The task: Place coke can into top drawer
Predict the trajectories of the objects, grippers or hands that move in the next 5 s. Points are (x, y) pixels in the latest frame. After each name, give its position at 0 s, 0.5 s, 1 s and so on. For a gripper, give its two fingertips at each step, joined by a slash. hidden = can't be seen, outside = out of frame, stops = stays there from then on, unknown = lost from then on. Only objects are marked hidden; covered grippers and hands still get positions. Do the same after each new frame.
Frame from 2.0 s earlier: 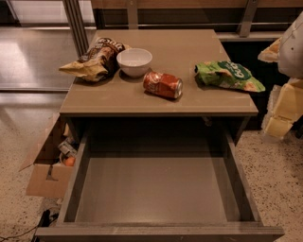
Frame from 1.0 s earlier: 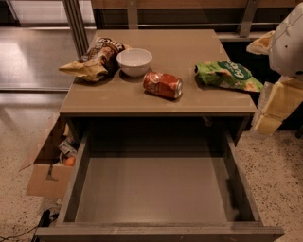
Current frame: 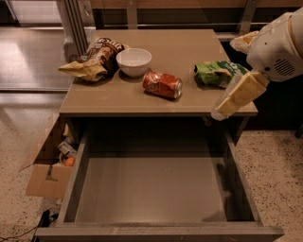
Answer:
robot gripper: (215, 116)/(232, 43) (200, 109)/(217, 41) (184, 101)/(202, 39) (170, 97)/(189, 40) (160, 99)/(178, 50) (156, 102)/(172, 57) (152, 104)/(169, 62) (152, 105)/(168, 65) (152, 107)/(167, 68) (153, 103)/(165, 71) (154, 99)/(164, 75)

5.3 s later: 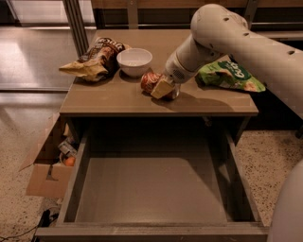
red coke can: (160, 86) (165, 81) (170, 76) (185, 86) (199, 97) (219, 119) (222, 135) (204, 139) (182, 148) (176, 153) (170, 156)
robot gripper: (154, 96)/(162, 78) (159, 91)/(167, 73) (163, 87)/(172, 68) (177, 98)/(187, 76) (191, 109)/(202, 85) (209, 131)/(222, 105) (211, 146)/(225, 120) (194, 150)/(207, 125) (173, 158)/(185, 135) (167, 163)/(179, 140) (162, 166)/(173, 145)

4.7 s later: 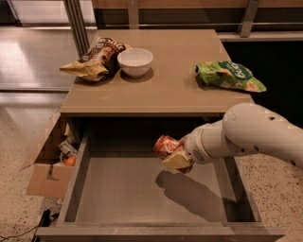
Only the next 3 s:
red coke can: (174, 154) (168, 159) (162, 165) (159, 170) stops
robot gripper: (165, 164)/(177, 142) (160, 169)/(171, 147) (155, 175)/(165, 154) (152, 179)/(162, 159) stops

